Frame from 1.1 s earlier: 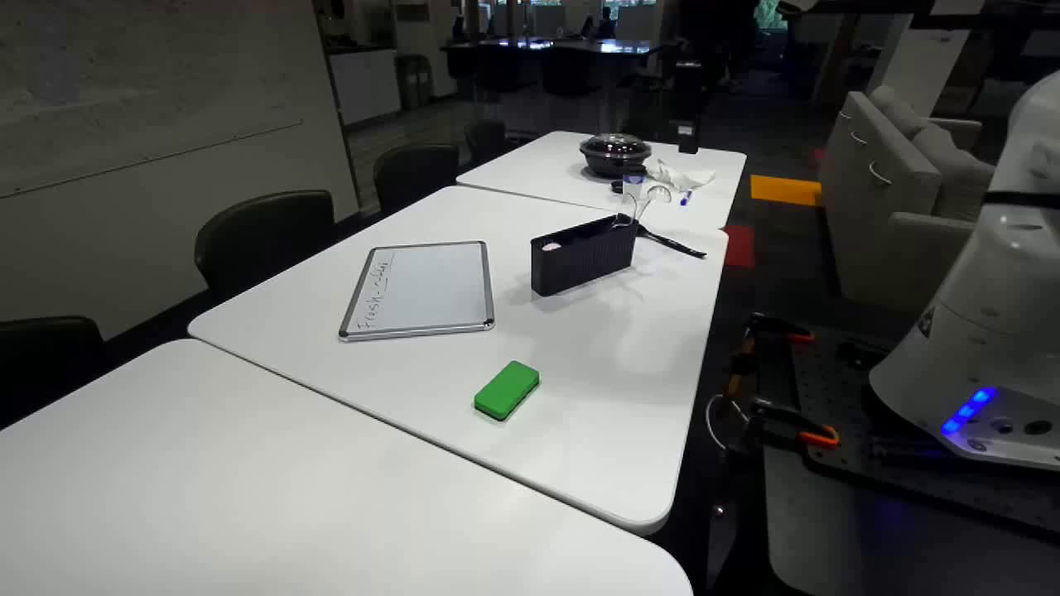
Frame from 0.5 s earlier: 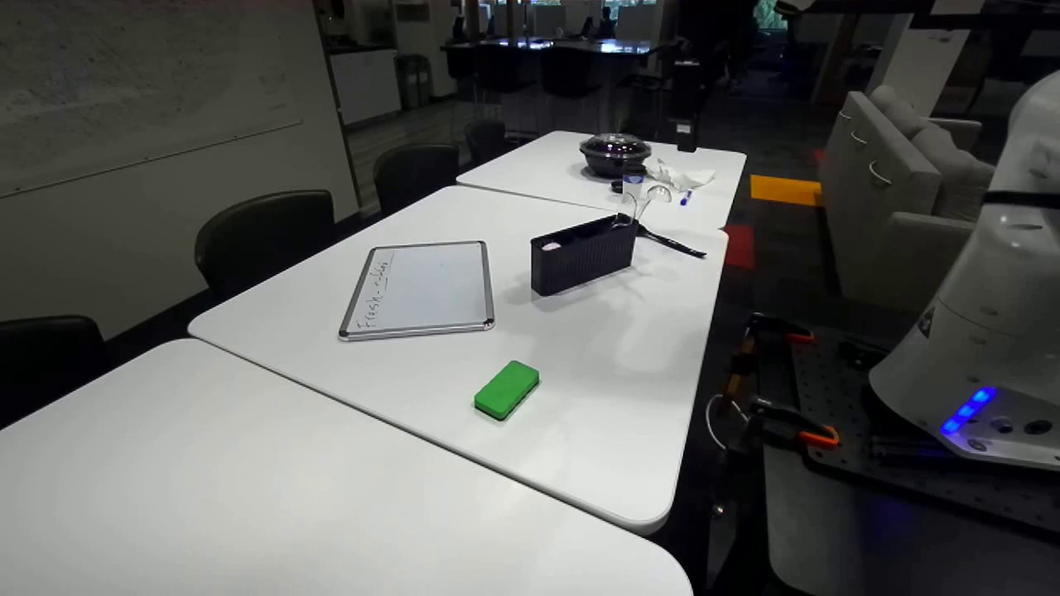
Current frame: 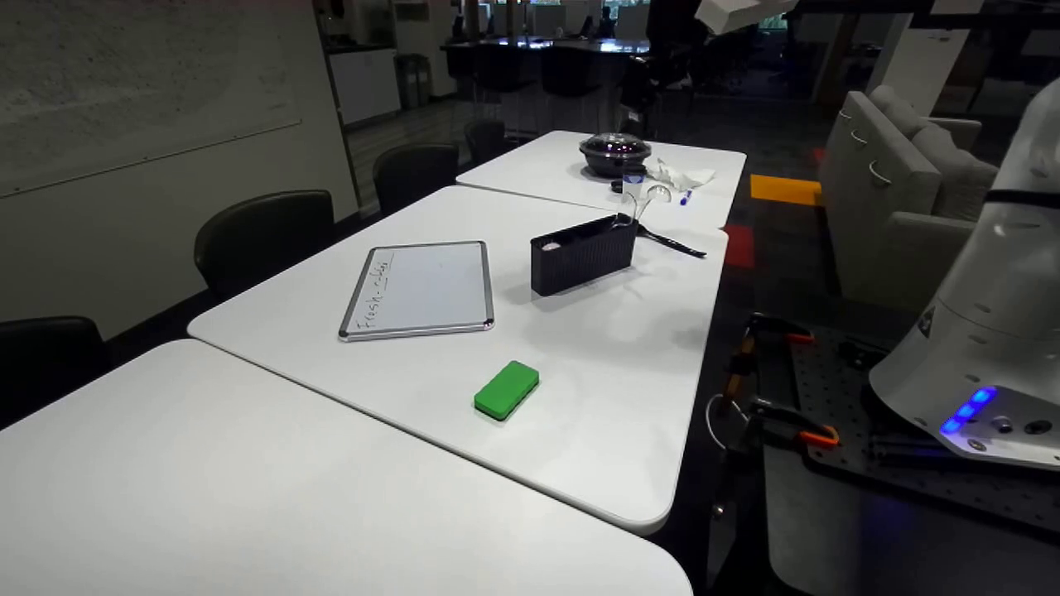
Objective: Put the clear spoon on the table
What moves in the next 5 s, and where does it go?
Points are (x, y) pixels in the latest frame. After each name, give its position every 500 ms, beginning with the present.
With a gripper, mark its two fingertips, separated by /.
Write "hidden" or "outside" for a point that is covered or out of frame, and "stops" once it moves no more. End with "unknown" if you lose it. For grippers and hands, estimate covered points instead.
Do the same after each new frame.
clear plastic spoon: (641, 214) (641, 214) (641, 214) (641, 214) (641, 214) (641, 214) (641, 214) (640, 212) (609, 204) (591, 183) (612, 172)
black utensil holder: (583, 255) (583, 255) (583, 255) (583, 255) (583, 255) (583, 255) (583, 255) (583, 255) (572, 257) (561, 262) (561, 262)
gripper: (677, 118)/(638, 136) (656, 144)/(612, 157) (676, 182)/(632, 195) (679, 189)/(634, 200) (669, 176)/(625, 185) (656, 184)/(613, 194) (649, 196)/(613, 206) (631, 202)/(619, 205) (617, 190)/(613, 191) (627, 147)/(623, 148) (648, 126)/(644, 127)

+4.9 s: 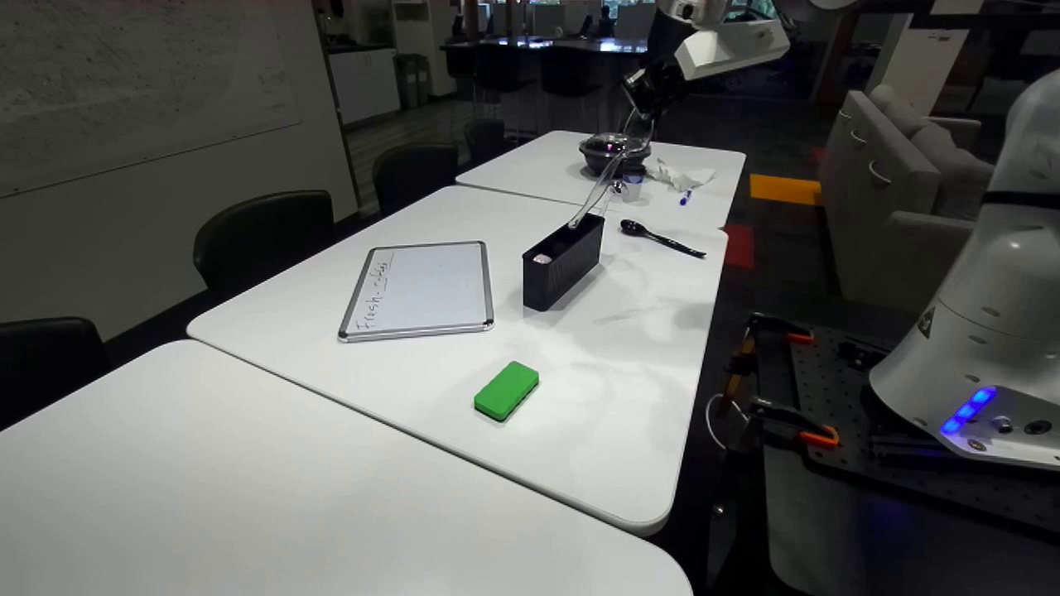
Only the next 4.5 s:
clear plastic spoon: (611, 169) (620, 195) (634, 225) (649, 254) (660, 280) (656, 284) (652, 287) (645, 292) (629, 301) (628, 300)
gripper: (646, 127)/(642, 128) (646, 153)/(644, 155) (648, 209)/(647, 210) (673, 234)/(672, 234) (673, 244)/(672, 244) (668, 242)/(667, 242) (663, 239)/(661, 239) (655, 262)/(654, 263) (643, 268)/(635, 271) (654, 238)/(634, 243)

